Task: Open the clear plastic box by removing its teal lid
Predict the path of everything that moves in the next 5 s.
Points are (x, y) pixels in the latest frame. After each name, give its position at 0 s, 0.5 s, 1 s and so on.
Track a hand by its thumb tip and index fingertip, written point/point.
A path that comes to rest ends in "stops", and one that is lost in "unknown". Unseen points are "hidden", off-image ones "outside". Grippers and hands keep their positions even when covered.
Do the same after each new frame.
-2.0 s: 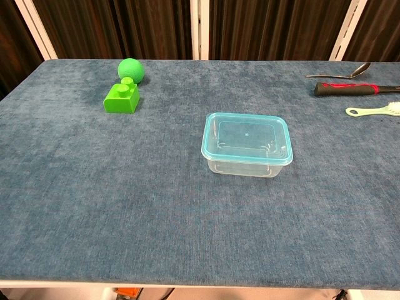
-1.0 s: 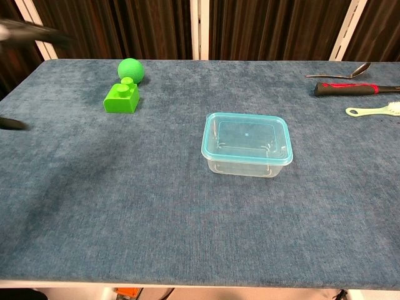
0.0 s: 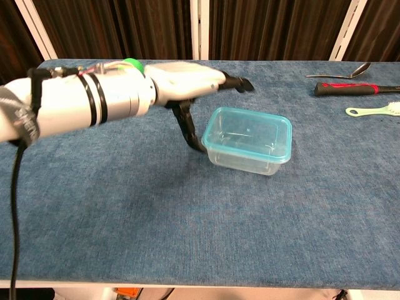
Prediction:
clear plastic box: (246, 143) (244, 138) (244, 138) (242, 139) (221, 141) (171, 135) (156, 136) (151, 136) (155, 139) (170, 147) (183, 153)
teal lid: (248, 133) (245, 128) (245, 128) (243, 129) (221, 133) (170, 126) (155, 127) (149, 127) (154, 130) (169, 138) (182, 143)
green toy block: hidden (122, 97) (122, 97) (122, 97) hidden hidden (122, 97) (122, 97) (125, 98) (140, 101) (156, 102)
left robot hand: (206, 151)/(252, 89) (178, 100)/(208, 57) (267, 92)/(281, 87) (290, 133)/(297, 130) (270, 159)/(279, 154) (204, 140)/(218, 129) (182, 90)/(194, 75) (142, 76)/(134, 69) (147, 97)/(135, 94) (201, 115)/(187, 109) (220, 132)/(220, 107)

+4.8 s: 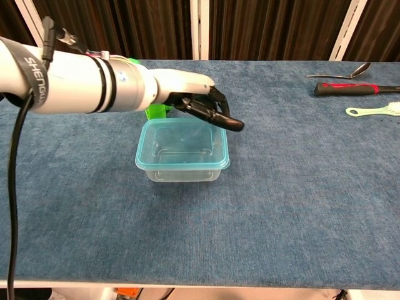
clear plastic box: (183, 152) (183, 153) (184, 153) (189, 149) (228, 146) (231, 151) (230, 152) (229, 153) (229, 152) stops
teal lid: (182, 143) (182, 144) (183, 144) (189, 140) (229, 137) (232, 141) (231, 142) (231, 143) (230, 142) (228, 140) (227, 139)
left robot hand: (242, 127)/(227, 120) (187, 139)/(209, 88) (159, 170)/(200, 106) (157, 172)/(197, 112) (199, 168)/(233, 112) (201, 174)/(235, 117) (200, 175)/(235, 118) (198, 176)/(235, 119) (198, 175)/(234, 119) (197, 177)/(231, 120) (194, 179)/(229, 122)
right robot hand: outside outside outside outside outside (310, 147)/(286, 56) (285, 161)/(257, 75) (268, 173)/(236, 89) (265, 173)/(233, 88) (264, 166)/(233, 79) (263, 161)/(233, 70)

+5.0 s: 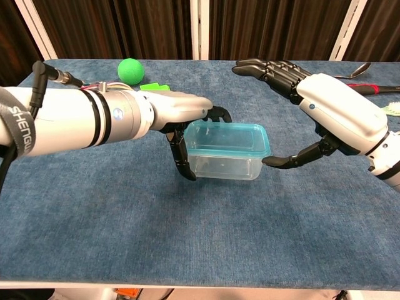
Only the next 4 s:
clear plastic box: (226, 152) (226, 154) (229, 155) (233, 155) (236, 156) stops
teal lid: (227, 139) (228, 137) (229, 130) (231, 127) (237, 103) (285, 52) (310, 84) (315, 118) (312, 131)
left robot hand: (194, 179)/(229, 122) (195, 181)/(231, 123) (196, 181)/(234, 120) (190, 177)/(231, 114) (162, 167)/(200, 102) (122, 141)/(156, 73) (47, 116)/(63, 39) outside outside
right robot hand: (263, 161)/(233, 70) (265, 154)/(238, 61) (264, 138)/(246, 101) (266, 127)/(256, 117) (272, 94)/(266, 86) (320, 39)/(316, 28) (339, 77)/(335, 21) outside outside

